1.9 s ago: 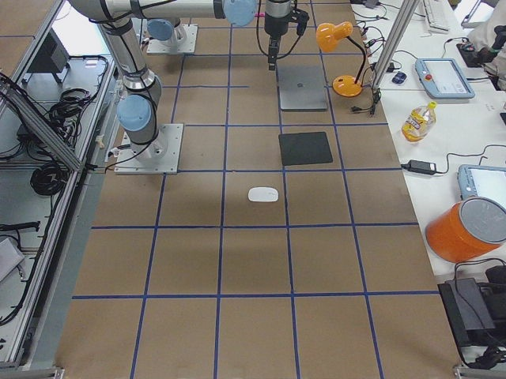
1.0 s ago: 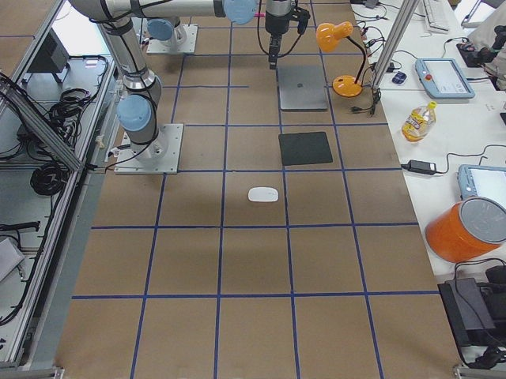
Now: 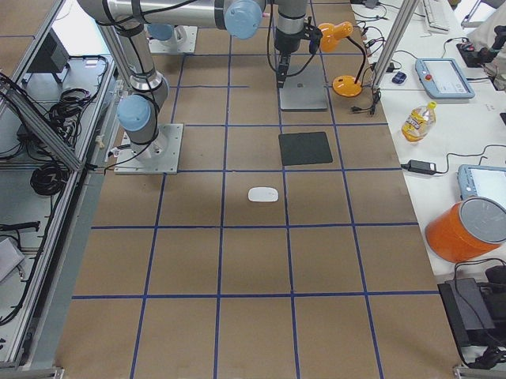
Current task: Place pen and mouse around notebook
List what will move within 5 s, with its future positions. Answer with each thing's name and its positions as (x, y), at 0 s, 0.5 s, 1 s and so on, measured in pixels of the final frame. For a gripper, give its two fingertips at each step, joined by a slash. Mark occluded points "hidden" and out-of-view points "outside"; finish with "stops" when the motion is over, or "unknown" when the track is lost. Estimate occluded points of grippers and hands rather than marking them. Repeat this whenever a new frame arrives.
white computer mouse: (263, 194) (263, 194) (263, 194) (263, 194) (263, 194) (263, 195) (263, 195) (267, 194) (276, 188) (287, 175) (299, 158)
robot's left gripper: outside/(251, 1) outside/(249, 4) outside outside outside outside/(253, 8) (255, 4)/(256, 13) (257, 8)/(257, 16) (259, 10)/(259, 18) (259, 13)/(259, 19) (259, 15)/(259, 18)
robot's right gripper: (283, 76)/(281, 93) (282, 109)/(281, 130) (276, 141)/(275, 161) (272, 170)/(271, 190) (267, 182)/(267, 202) (266, 185)/(265, 204) (265, 187)/(264, 206) (265, 191)/(264, 204) (271, 188)/(271, 201) (298, 164)/(301, 176) (313, 142)/(315, 153)

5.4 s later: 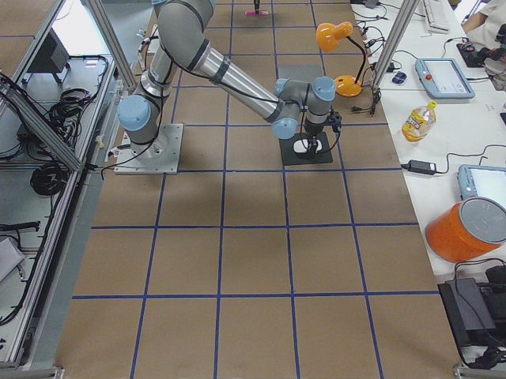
pink pen: (256, 13) (258, 7) hidden hidden hidden (259, 60) (256, 65) (257, 71) (259, 77) (261, 83) (262, 85)
robot's left gripper: (257, 15)/(257, 16) (258, 9)/(258, 10) (263, 12)/(264, 13) (268, 25)/(270, 27) (267, 43)/(269, 44) (261, 58)/(263, 59) (255, 67)/(258, 68) (260, 71)/(263, 71) (262, 78)/(265, 78) (261, 82)/(264, 82) (258, 79)/(270, 80)
robot's right gripper: (308, 141)/(310, 152) (305, 142)/(307, 153) (305, 138)/(308, 155) (304, 124)/(306, 141) (295, 97)/(297, 115) (283, 70)/(284, 87) (279, 47)/(277, 63) (272, 50)/(270, 65) stops

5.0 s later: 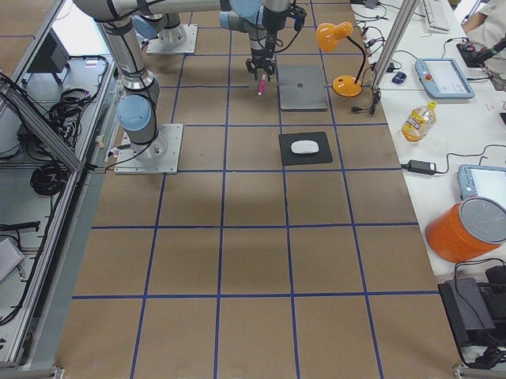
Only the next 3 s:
robot's left gripper: (258, 80)/(269, 81) (259, 65)/(274, 71) (263, 47)/(273, 55) (266, 23)/(272, 33) outside/(268, 9) outside outside

